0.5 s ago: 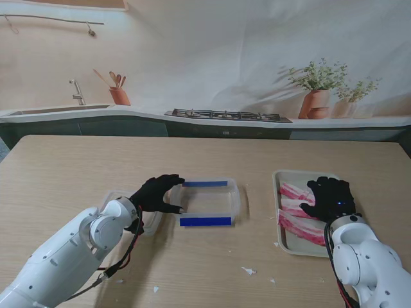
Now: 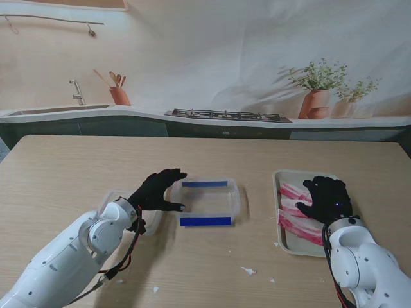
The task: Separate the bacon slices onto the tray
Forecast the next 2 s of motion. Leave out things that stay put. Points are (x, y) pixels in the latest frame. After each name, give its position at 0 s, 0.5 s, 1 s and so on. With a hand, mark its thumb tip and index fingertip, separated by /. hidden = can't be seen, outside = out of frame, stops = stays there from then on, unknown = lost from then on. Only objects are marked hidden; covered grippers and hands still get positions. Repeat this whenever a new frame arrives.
left black-gloved robot hand: (184, 208)/(186, 175) (184, 197)/(184, 161) (180, 193)/(178, 154) (173, 199)/(168, 160) (175, 203)/(170, 167)
right black-gloved robot hand: (297, 205)/(304, 183) (288, 199)/(295, 176) (261, 193)/(264, 169) (223, 195)/(223, 171) (218, 199)/(218, 176)

